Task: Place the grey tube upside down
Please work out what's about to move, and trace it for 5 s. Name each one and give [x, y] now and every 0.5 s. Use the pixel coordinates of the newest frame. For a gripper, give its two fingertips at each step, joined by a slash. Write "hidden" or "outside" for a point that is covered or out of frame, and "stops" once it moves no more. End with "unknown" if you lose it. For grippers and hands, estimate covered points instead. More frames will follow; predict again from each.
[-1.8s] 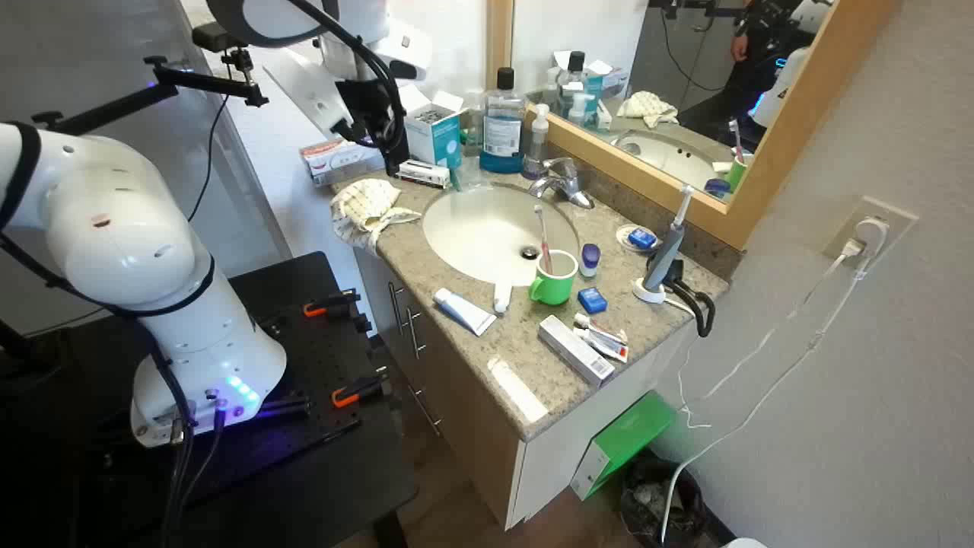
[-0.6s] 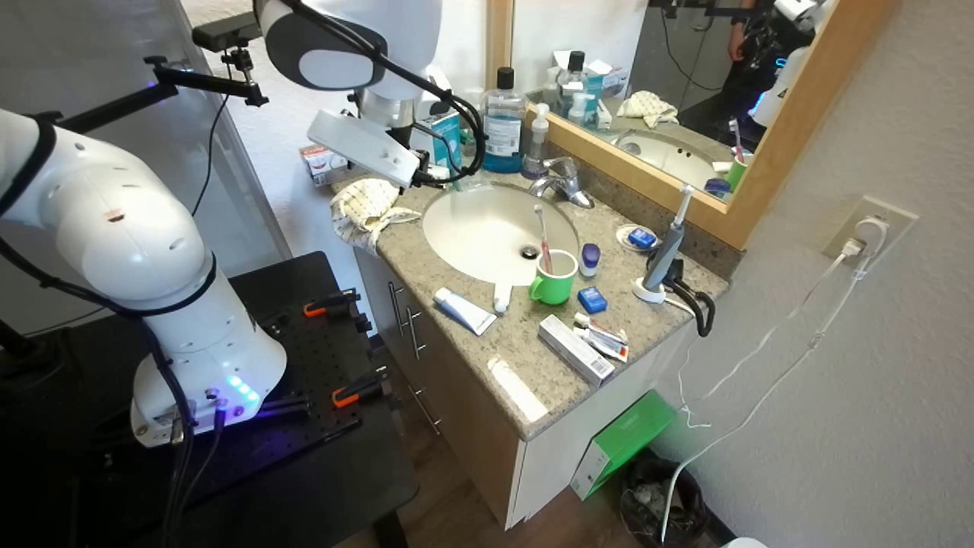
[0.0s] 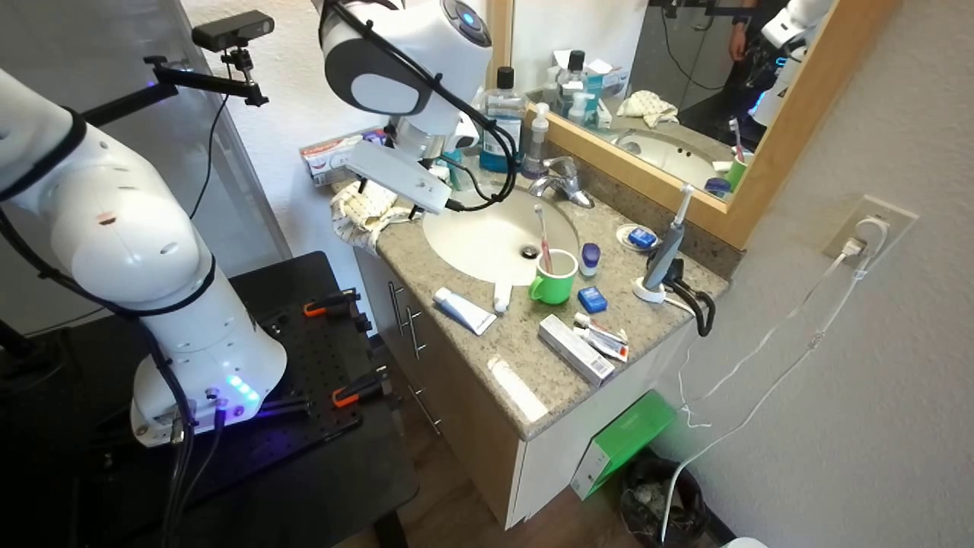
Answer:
gripper: [411, 215]/[365, 193] [415, 218]/[368, 199] [422, 246]/[374, 241] [440, 268]/[396, 267] [447, 278]/[404, 277] [466, 275]/[426, 286] [462, 283]/[426, 301] [461, 296]/[427, 318] [460, 289]/[428, 312] [462, 279]/[431, 303] [466, 281]/[434, 305]

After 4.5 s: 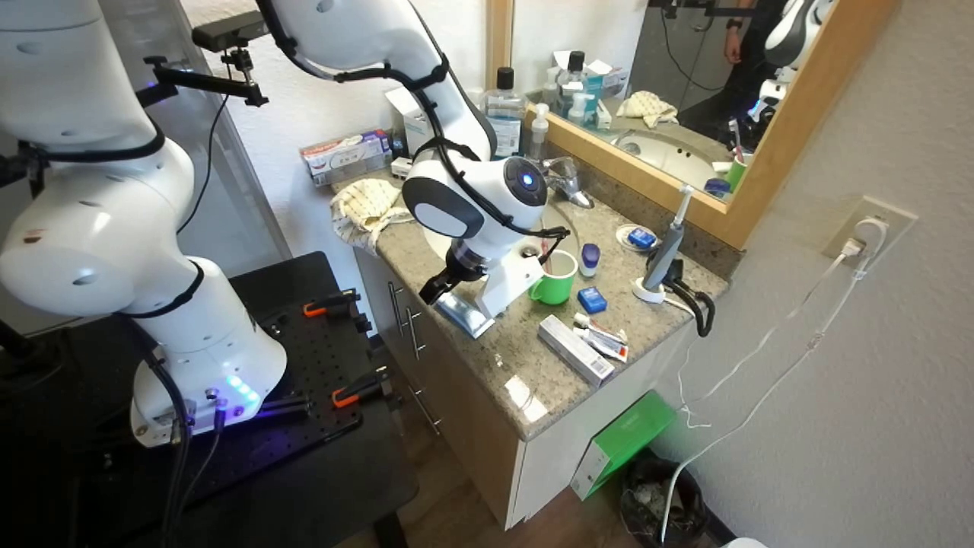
grey tube: [464, 314] [464, 314] [464, 314] [464, 314] [468, 316] [473, 308] [477, 302] [496, 296] [501, 289] [485, 281] [469, 273]
gripper: [463, 279]/[431, 302] [467, 282]/[434, 305] [464, 289]/[430, 311] [460, 297]/[430, 315] [458, 299]/[440, 310] [467, 300]/[448, 311] [474, 292]/[456, 304] [501, 301]/[481, 312] [501, 280]/[481, 292] [478, 272]/[458, 284] [477, 272]/[457, 284]

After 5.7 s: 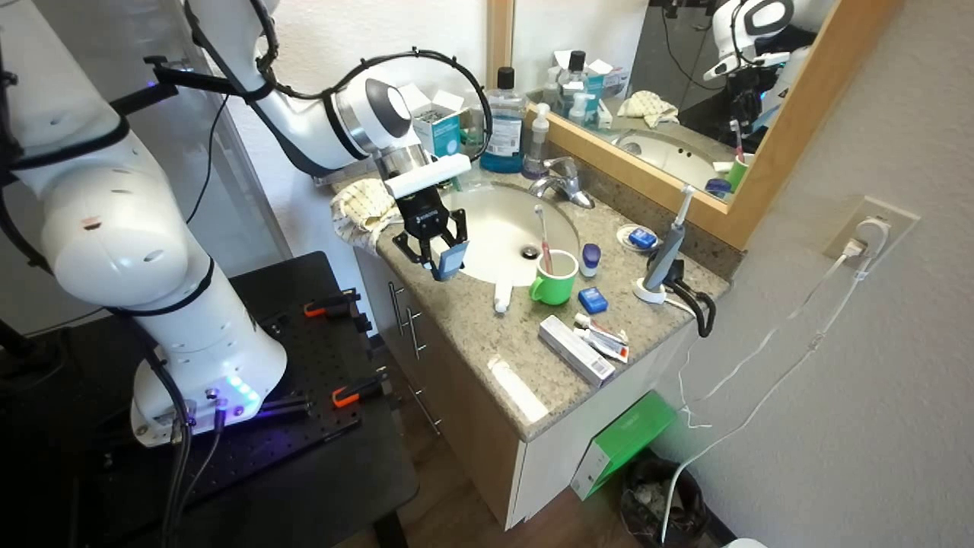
gripper: [460, 268]/[439, 278] [470, 277]/[450, 287] [466, 279]/[446, 288] [467, 281]/[447, 290] [465, 285]/[445, 294] stops

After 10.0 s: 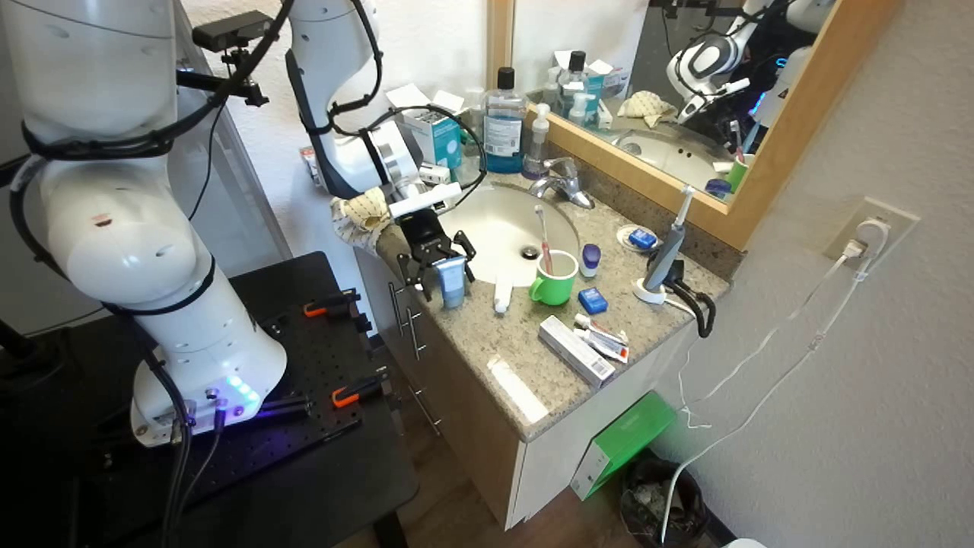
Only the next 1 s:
gripper: [470, 283]/[431, 300] [462, 267]/[427, 286] [455, 245]/[424, 268]

